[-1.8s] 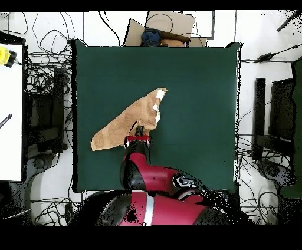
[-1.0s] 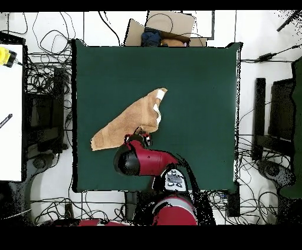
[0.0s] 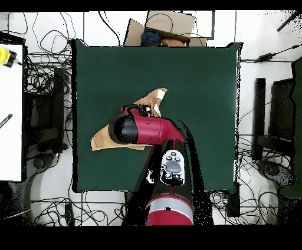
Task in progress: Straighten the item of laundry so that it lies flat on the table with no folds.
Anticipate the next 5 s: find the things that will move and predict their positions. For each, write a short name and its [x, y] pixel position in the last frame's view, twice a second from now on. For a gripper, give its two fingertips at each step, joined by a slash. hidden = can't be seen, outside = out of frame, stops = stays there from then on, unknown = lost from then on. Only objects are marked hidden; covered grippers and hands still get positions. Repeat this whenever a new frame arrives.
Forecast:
gripper: [142, 105]/[142, 105] [136, 94]/[136, 94] [139, 86]/[139, 86] [149, 85]/[149, 85] [154, 95]/[154, 95] [155, 109]/[155, 109] [152, 122]/[152, 122] [151, 130]/[151, 130] [150, 133]/[154, 133] [148, 138]/[157, 138] [148, 138]/[157, 139]

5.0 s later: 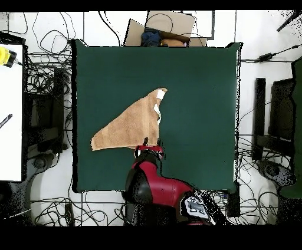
gripper: [148, 138]/[157, 139] [150, 146]/[159, 146] [151, 151]/[160, 151] [150, 153]/[159, 153] [152, 154]/[160, 154] [154, 155]/[162, 154] [154, 154]/[162, 154] [151, 152]/[159, 152] [148, 150]/[156, 150] [146, 151]/[154, 151] [140, 149]/[148, 148]

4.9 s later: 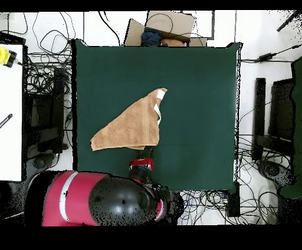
gripper: [142, 150]/[149, 148] [137, 148]/[144, 146] [136, 145]/[144, 143] [137, 146]/[145, 144] [140, 144]/[147, 143] [146, 142]/[153, 141] [151, 139]/[159, 138] [153, 137]/[162, 135] [157, 137]/[157, 137] stops

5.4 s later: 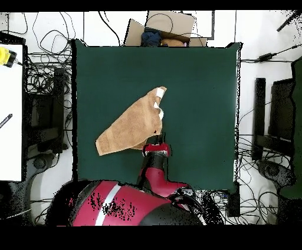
gripper: [160, 132]/[160, 132] [156, 128]/[156, 128] [145, 138]/[145, 138] [143, 138]/[143, 138] [133, 140]/[133, 140] [125, 141]/[125, 141] [125, 137]/[126, 137] [121, 141]/[130, 141] [129, 146]/[138, 146] [139, 154]/[148, 154] [143, 154]/[152, 153]

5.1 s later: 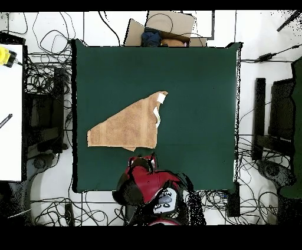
gripper: [143, 153]/[151, 152] [143, 153]/[151, 151] [144, 157]/[152, 154] [138, 157]/[145, 153] [131, 154]/[138, 150] [133, 151]/[139, 147] [132, 147]/[139, 143] [131, 144]/[138, 141] [134, 143]/[140, 140] [135, 144]/[142, 142] [136, 144]/[143, 141]

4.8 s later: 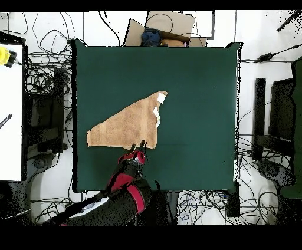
yellow cup: hidden hidden hidden hidden hidden hidden hidden hidden hidden [291, 54] [253, 66]
gripper: [136, 145]/[142, 142] [136, 143]/[143, 141] [135, 141]/[142, 138] [140, 140]/[147, 138] [147, 141]/[155, 139] [149, 142]/[157, 140] [151, 144]/[159, 142] [152, 144]/[160, 142] [156, 147]/[163, 145] [161, 149]/[169, 148] [160, 151]/[168, 149]

